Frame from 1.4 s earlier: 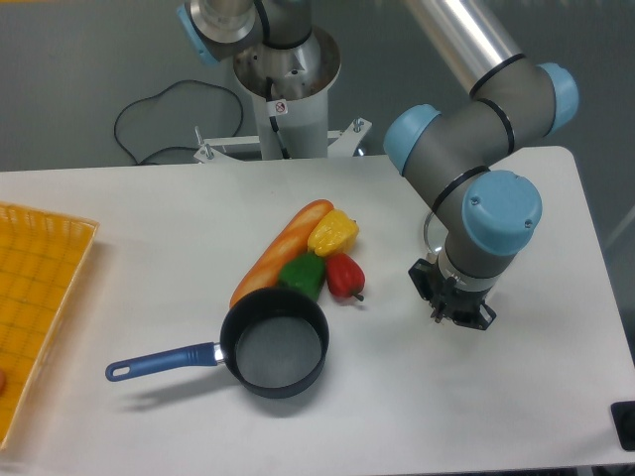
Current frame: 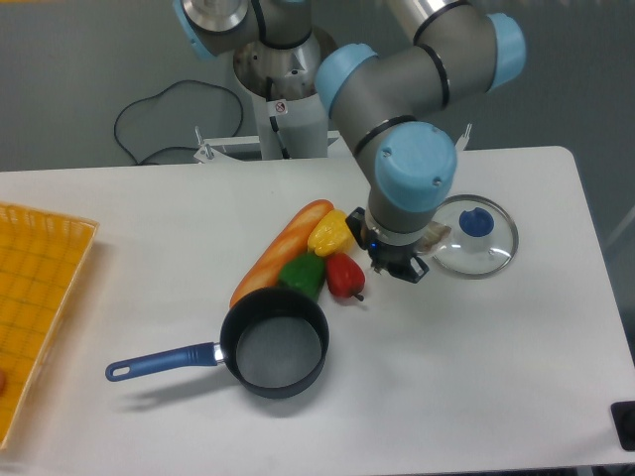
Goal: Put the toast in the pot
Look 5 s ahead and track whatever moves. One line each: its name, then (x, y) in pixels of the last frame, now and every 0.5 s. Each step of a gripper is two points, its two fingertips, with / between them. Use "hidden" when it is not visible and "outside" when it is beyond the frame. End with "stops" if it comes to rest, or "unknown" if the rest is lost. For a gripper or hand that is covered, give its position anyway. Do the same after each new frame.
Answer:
toast slice in clear plastic wrap: (419, 238) (384, 229) (347, 230) (319, 254) (296, 279) (278, 297) (268, 311) (271, 318) (276, 326) (279, 328) (280, 331)
gripper: (381, 267)/(379, 266) (345, 262)/(343, 260) (313, 265)/(311, 264) (281, 294)/(279, 292) (244, 315)/(242, 313) (219, 324)/(218, 323) (210, 338)/(209, 336) (214, 350)/(213, 348) (215, 353)/(214, 351) (221, 355)/(219, 353) (225, 359)/(224, 357)

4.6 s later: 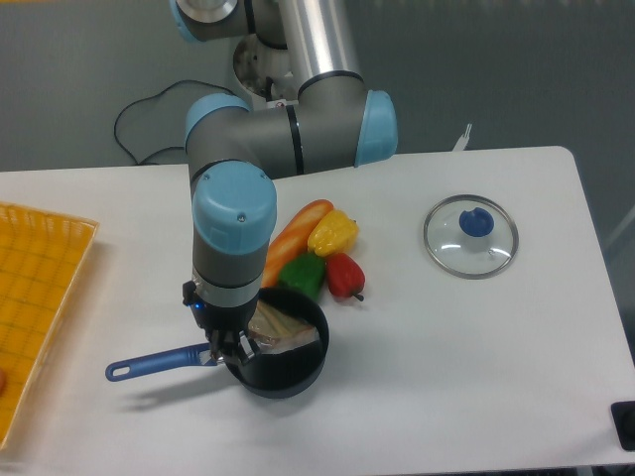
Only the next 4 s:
toast slice in clear plastic wrap: (280, 328) (280, 332) (280, 334) (277, 338) (272, 349) stops
gripper: (221, 356)/(219, 354) (226, 359)/(224, 357) (227, 359)/(225, 356) (230, 363)/(225, 356) (236, 373)/(221, 353) (257, 384)/(224, 341) (312, 363)/(274, 323) (376, 333)/(330, 299) (420, 303)/(377, 264)

